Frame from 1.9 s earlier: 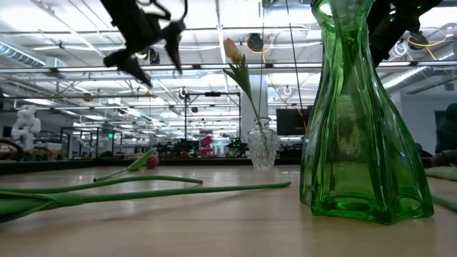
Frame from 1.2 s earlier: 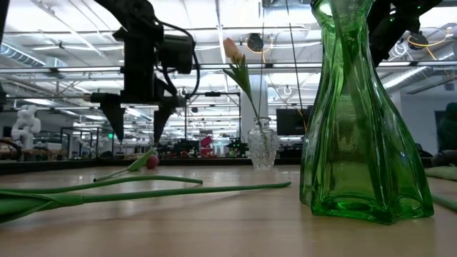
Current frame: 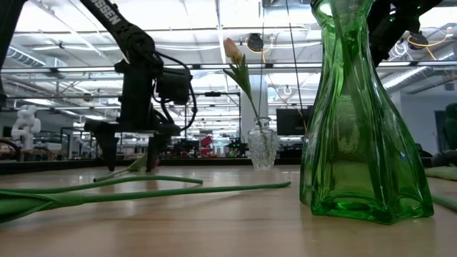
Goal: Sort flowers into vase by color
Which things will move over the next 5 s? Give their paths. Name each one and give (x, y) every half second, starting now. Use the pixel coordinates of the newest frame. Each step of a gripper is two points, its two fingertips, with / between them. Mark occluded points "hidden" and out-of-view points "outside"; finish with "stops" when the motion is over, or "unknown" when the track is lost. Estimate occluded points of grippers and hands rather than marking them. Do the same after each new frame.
red tulip: (134, 166) (134, 166) (137, 167) (159, 94) (193, 25) hidden hidden hidden hidden hidden hidden
green glass vase: (361, 121) (361, 121) (361, 121) (361, 121) (361, 121) (361, 121) (361, 121) (367, 123) (448, 146) (411, 131) (399, 128)
robot's left gripper: (112, 174)/(148, 177) (121, 178)/(144, 178) (138, 177)/(138, 177) (165, 103)/(165, 103) outside outside outside outside outside outside outside
robot's right gripper: (329, 110)/(329, 110) (329, 110)/(329, 110) (344, 117)/(344, 117) (399, 101)/(399, 101) (400, 86)/(400, 86) (409, 86)/(409, 86) (408, 86)/(408, 86) (405, 85)/(405, 85) (403, 83)/(403, 83) stops

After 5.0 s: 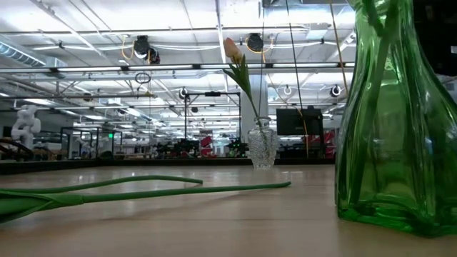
red tulip: hidden (378, 11) (374, 21) (383, 21) (389, 22) (390, 30) (395, 53) (396, 57) stops
robot's left gripper: outside outside outside outside outside outside outside outside (208, 13)/outside (45, 79)/(57, 72) outside
robot's right gripper: (401, 84)/(401, 84) (401, 84)/(401, 84) (401, 84)/(401, 84) (400, 85)/(400, 85) (400, 85)/(400, 85) (400, 85)/(400, 85) (400, 85)/(400, 85) (398, 87)/(398, 87) (393, 84)/(393, 84) (388, 81)/(388, 81) (388, 81)/(388, 81)

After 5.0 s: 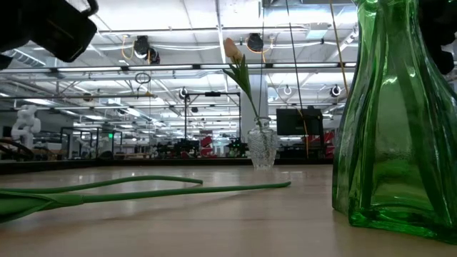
yellow tulip: (71, 188) (71, 188) (69, 187) (74, 187) (82, 188) (77, 188) (46, 93) (166, 47) (185, 39) (199, 33) (195, 35)
robot's left gripper: outside outside outside outside outside outside (60, 106)/(60, 106) (181, 52)/(181, 52) (211, 53)/(211, 52) (218, 42)/(218, 42) (216, 44)/(216, 43)
robot's right gripper: (388, 81)/(388, 81) (383, 78)/(383, 78) (377, 81)/(377, 81) (370, 86)/(370, 86) (366, 83)/(366, 83) (366, 83)/(366, 83) (366, 83)/(366, 83) (316, 68)/(316, 68) (281, 41)/(281, 41) (253, 26)/(253, 26) (229, 42)/(224, 36)

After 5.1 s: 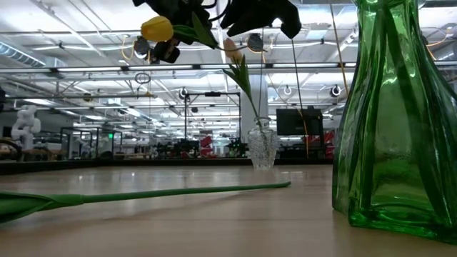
yellow tulip: (194, 35) (200, 29) (213, 12) (216, 10) (221, 9) (221, 10) (223, 13) (239, 17) (272, 24) (287, 27) (272, 34)
robot's left gripper: (213, 46)/(214, 45) (219, 38)/(220, 36) (231, 18)/(231, 17) (232, 17)/(232, 16) (236, 10)/(236, 9) (237, 18)/(239, 13) (238, 27)/(240, 22) (239, 28)/(241, 23) (210, 26)/(212, 23) (181, 40)/(184, 39) (169, 57)/(170, 54)
robot's right gripper: (227, 43)/(222, 36) (240, 50)/(236, 45) (240, 38)/(238, 35) (240, 35)/(238, 33) (240, 36)/(238, 34) (241, 38)/(241, 38) (242, 39)/(242, 39) (263, 60)/(263, 60) (306, 54)/(306, 54) (280, 40)/(280, 40) (262, 43)/(262, 43)

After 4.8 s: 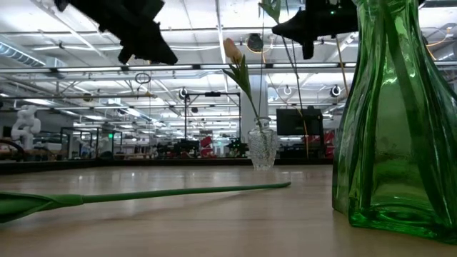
yellow tulip: (278, 25) (261, 46) (253, 61) (257, 69) (264, 52) (258, 75) (256, 88) (256, 92) (262, 93) (268, 96) (270, 99)
robot's left gripper: (175, 62)/(177, 60) (160, 50)/(160, 47) (159, 50)/(160, 47) (161, 45)/(161, 42) stops
robot's right gripper: (271, 37)/(271, 37) (254, 49)/(254, 49) (247, 71)/(247, 71) (250, 82)/(250, 82) (257, 59)/(257, 59) (253, 83)/(253, 83) (250, 100)/(250, 100) (251, 94)/(250, 98) (258, 101)/(257, 105) (266, 108)/(266, 110) (290, 109)/(292, 110)

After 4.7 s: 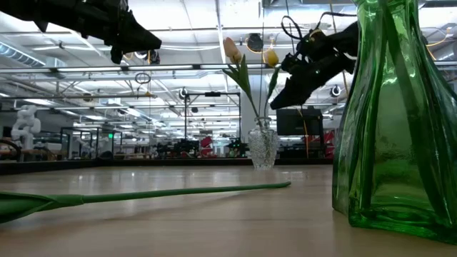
robot's right gripper: (269, 111)/(270, 113) (305, 100)/(310, 103) (339, 101)/(350, 104) (388, 116)/(407, 117) (430, 129)/(455, 130) (451, 169)/outside (456, 210)/outside (450, 199)/(452, 199) (426, 112)/(426, 112) outside outside

